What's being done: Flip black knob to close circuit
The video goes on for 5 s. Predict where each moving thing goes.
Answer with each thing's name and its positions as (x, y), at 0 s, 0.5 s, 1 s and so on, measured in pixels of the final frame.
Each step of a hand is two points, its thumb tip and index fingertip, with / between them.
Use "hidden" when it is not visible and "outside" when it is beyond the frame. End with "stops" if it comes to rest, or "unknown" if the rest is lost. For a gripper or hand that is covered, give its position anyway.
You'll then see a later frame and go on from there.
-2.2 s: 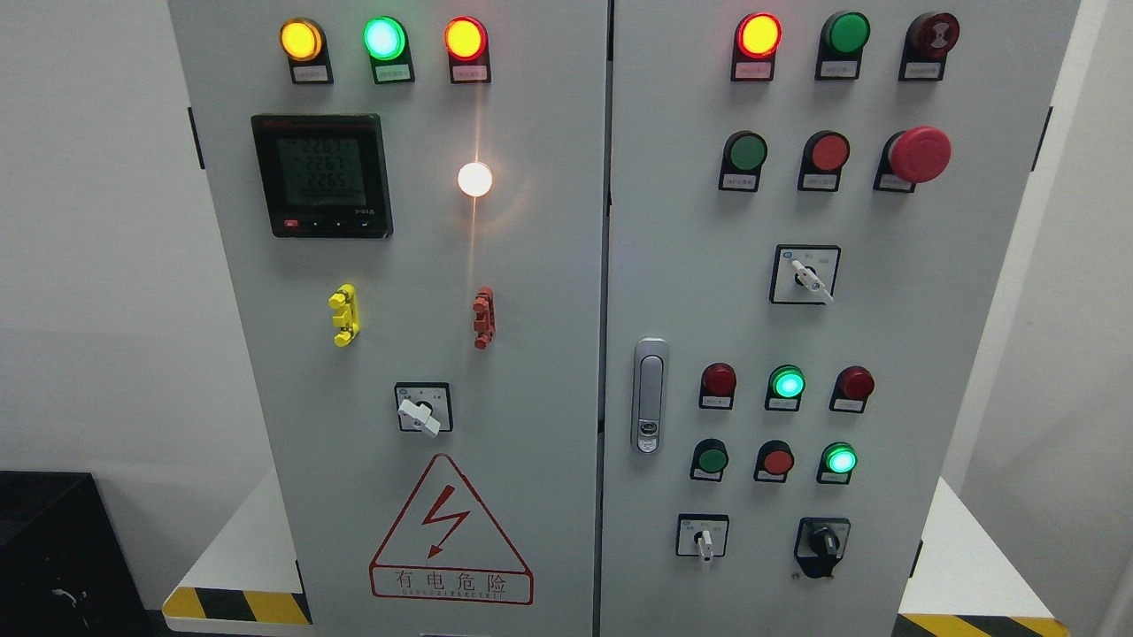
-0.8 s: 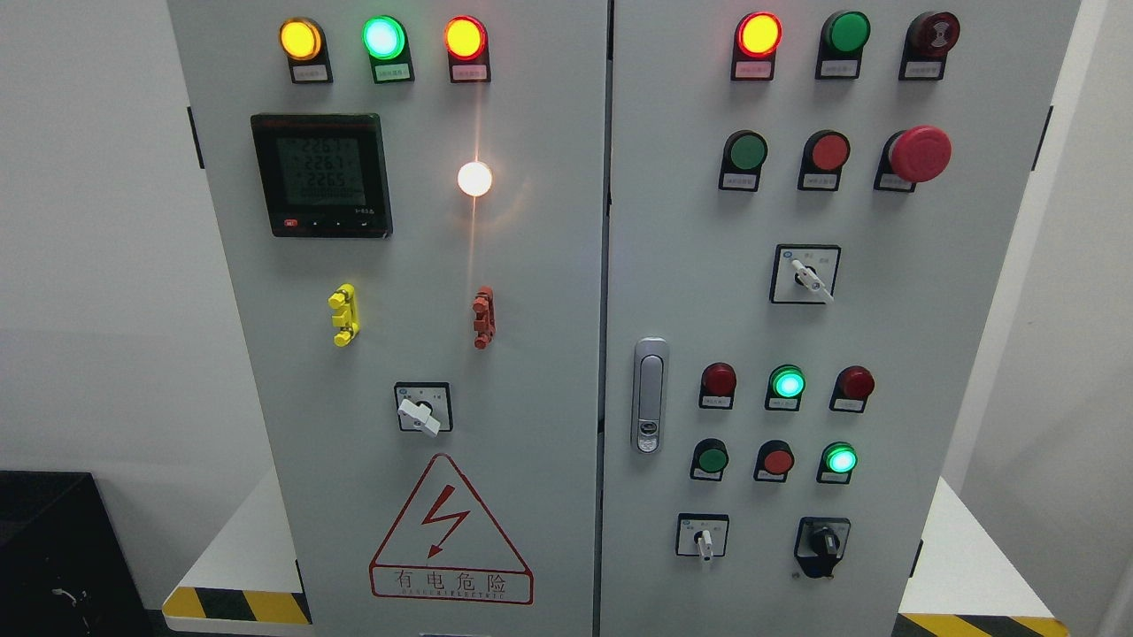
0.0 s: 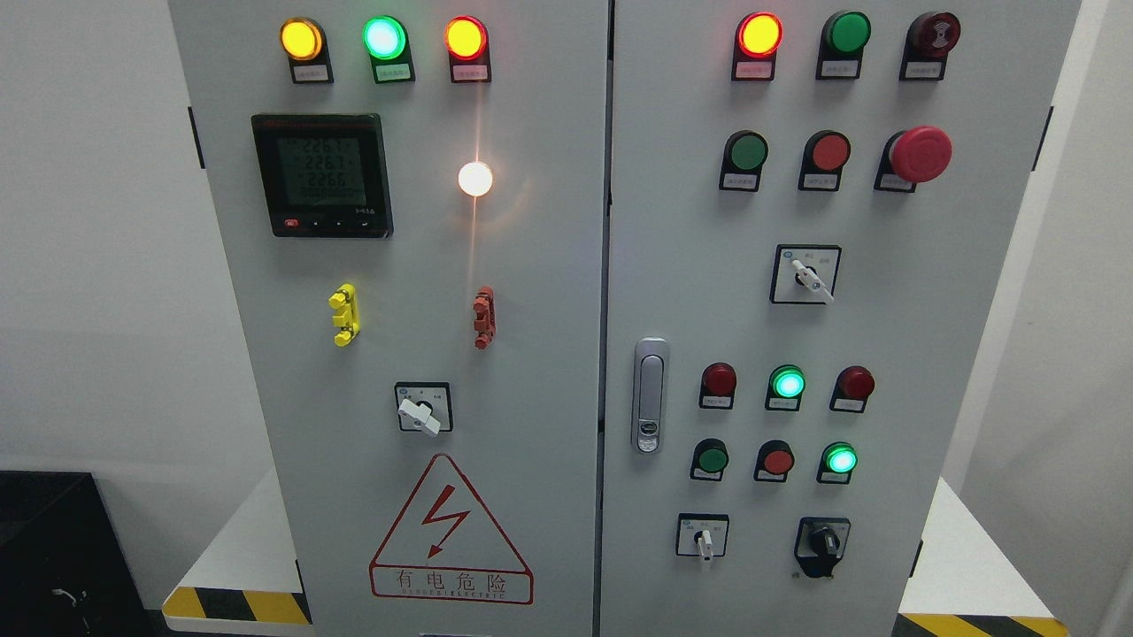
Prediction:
grey robot hand: outside outside outside outside outside outside outside (795, 618)/(858, 635) (790, 592)/(854, 631) (790, 576)/(852, 619) (795, 568)/(856, 611)

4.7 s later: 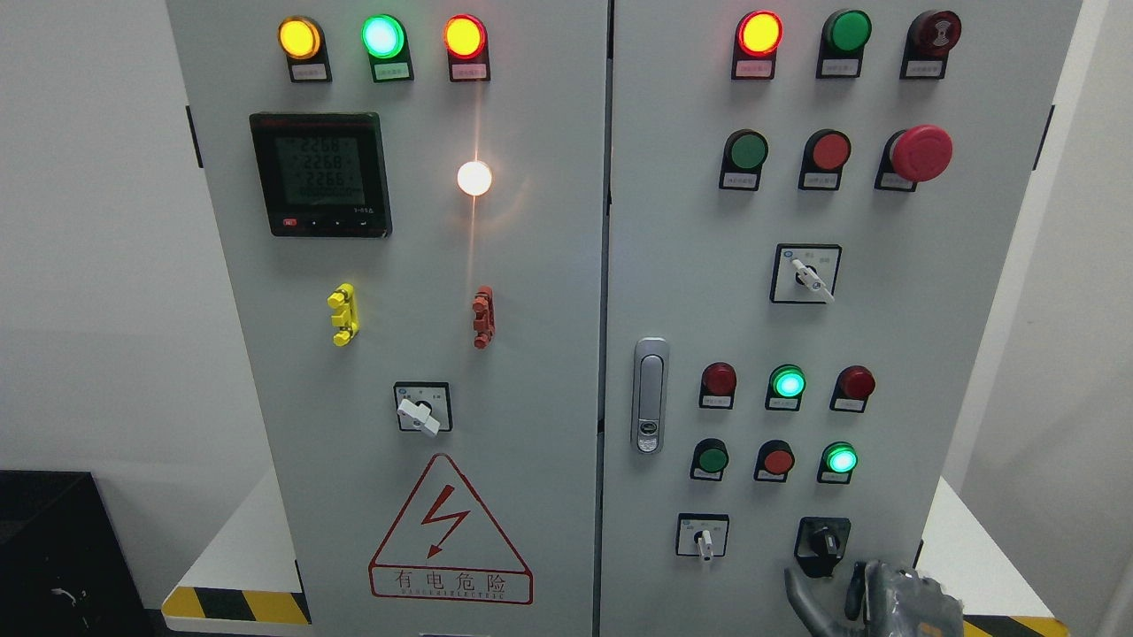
grey robot hand: (790, 572)/(852, 614) (798, 566)/(859, 609) (807, 566)/(869, 610) (816, 567)/(878, 610) (825, 569)/(887, 610) (833, 570)/(895, 608) (837, 570)/(898, 607) (834, 570)/(895, 610) (818, 570)/(877, 615) (799, 598)/(859, 633) outside

